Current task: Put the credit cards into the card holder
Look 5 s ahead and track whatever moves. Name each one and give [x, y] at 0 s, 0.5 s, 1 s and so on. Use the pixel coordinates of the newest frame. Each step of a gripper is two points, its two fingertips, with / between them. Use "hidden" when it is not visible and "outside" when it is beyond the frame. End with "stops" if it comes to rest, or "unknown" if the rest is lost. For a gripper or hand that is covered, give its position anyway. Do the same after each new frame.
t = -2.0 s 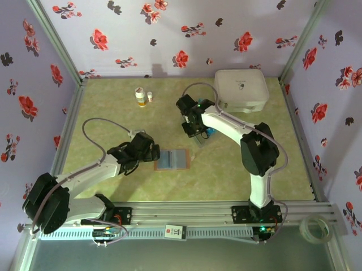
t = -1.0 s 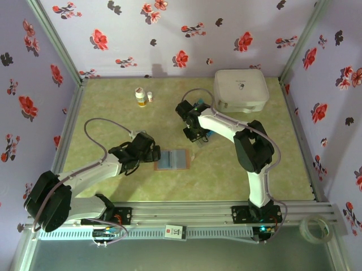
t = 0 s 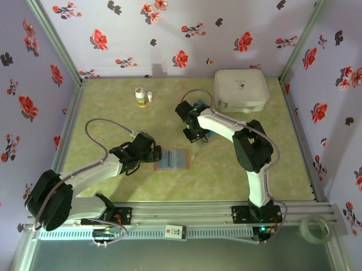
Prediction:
blue credit card: [207, 128] [206, 126] [191, 124] [185, 135] [183, 147] [178, 149] [177, 150] [176, 152] [175, 153] stops
robot's left gripper: [137, 152]/[157, 151] [137, 152]/[157, 151] [137, 150]/[157, 149] [133, 152]/[153, 151] [138, 153]/[158, 153] [139, 156]/[159, 157] stops
robot's right gripper: [196, 138]/[198, 137] [197, 135]/[197, 135] [192, 122]/[192, 122] [185, 135]/[185, 135] [185, 145]/[186, 145] [180, 150]/[180, 150] [180, 151]/[180, 151] [178, 152]/[178, 152] [178, 154]/[178, 154] stops

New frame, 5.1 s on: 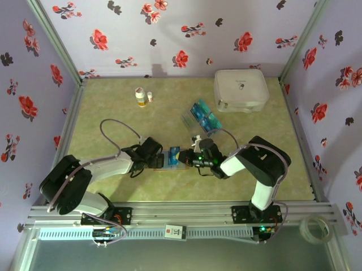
robot's left gripper: [139, 158]/[159, 159] [139, 158]/[159, 159] [139, 158]/[159, 159] [139, 158]/[159, 159] [139, 158]/[159, 159] [139, 158]/[159, 159] [139, 159]/[159, 159] [139, 160]/[158, 160] [134, 158]/[154, 157] [127, 159]/[147, 157] [126, 162]/[146, 161]

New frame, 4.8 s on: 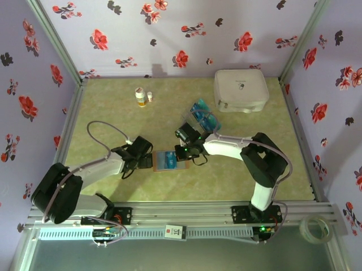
blue credit card: [171, 160] [169, 160] [168, 160] [166, 161] [165, 161] [163, 161] [162, 160] [161, 160] [161, 160] [163, 161] [165, 161]
robot's right gripper: [179, 157]/[179, 157] [177, 158]/[177, 158] [173, 157]/[173, 157] [167, 157]/[167, 157] [169, 157]/[169, 157] [171, 157]/[171, 157] [170, 160]/[170, 160] [166, 160]/[166, 160] [173, 157]/[173, 156] [181, 158]/[182, 158] [176, 153]/[176, 153]

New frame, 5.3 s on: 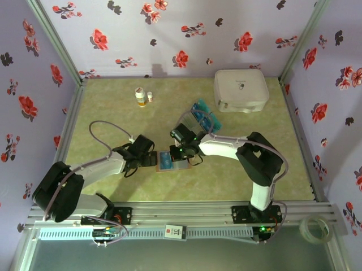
robot's right gripper: [173, 157]/[173, 157] [173, 158]/[173, 158] [172, 157]/[172, 157] [170, 158]/[170, 158] [169, 157]/[171, 157] [176, 151]/[182, 150] [179, 152]/[185, 151] [183, 155]/[190, 155] stops

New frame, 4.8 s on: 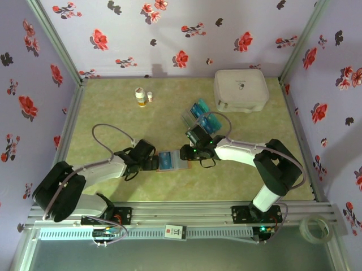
robot's left gripper: [135, 162]/[154, 161] [136, 161]/[156, 161] [138, 161]/[158, 161] [137, 163]/[157, 163] [137, 163]/[157, 163] [137, 163]/[157, 163] [137, 163]/[157, 163] [129, 157]/[149, 153] [127, 158]/[147, 155] [139, 158]/[158, 158] [142, 159]/[162, 161]
robot's right gripper: [183, 155]/[190, 155] [183, 155]/[189, 155] [183, 155]/[190, 155] [183, 155]/[190, 156] [182, 156]/[189, 157] [180, 155]/[186, 156] [175, 157]/[180, 158] [161, 154]/[166, 155] [157, 156]/[163, 157] [169, 143]/[175, 144] [177, 156]/[183, 157]

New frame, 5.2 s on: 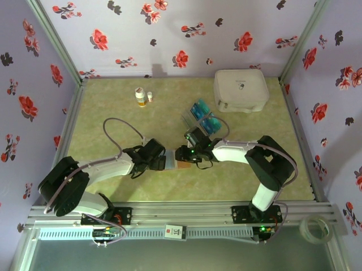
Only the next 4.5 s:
teal credit card: [203, 107] [203, 107] [203, 107] hidden hidden hidden hidden hidden hidden [186, 138]
robot's left gripper: [141, 159]/[161, 161] [139, 160]/[159, 162] [139, 157]/[159, 158] [135, 153]/[155, 152] stops
robot's right gripper: [177, 157]/[183, 158] [177, 157]/[183, 158] [176, 136]/[191, 135] [183, 113]/[199, 110] [186, 116]/[193, 113] [187, 114]/[192, 112] [189, 115]/[191, 114] [190, 114]/[191, 114] [190, 103]/[190, 103] [189, 131]/[190, 131]

